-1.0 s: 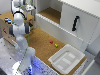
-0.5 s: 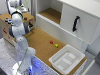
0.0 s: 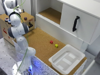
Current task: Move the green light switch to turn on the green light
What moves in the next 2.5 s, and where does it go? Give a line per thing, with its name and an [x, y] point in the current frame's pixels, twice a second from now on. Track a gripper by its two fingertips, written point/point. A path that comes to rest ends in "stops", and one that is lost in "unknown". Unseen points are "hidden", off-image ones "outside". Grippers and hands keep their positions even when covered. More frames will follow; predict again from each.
gripper: [16, 16]/[10, 16] [14, 16]/[10, 17] [13, 18]/[12, 18] [14, 20]/[14, 20] [14, 20]/[14, 20] [12, 14]/[12, 14]

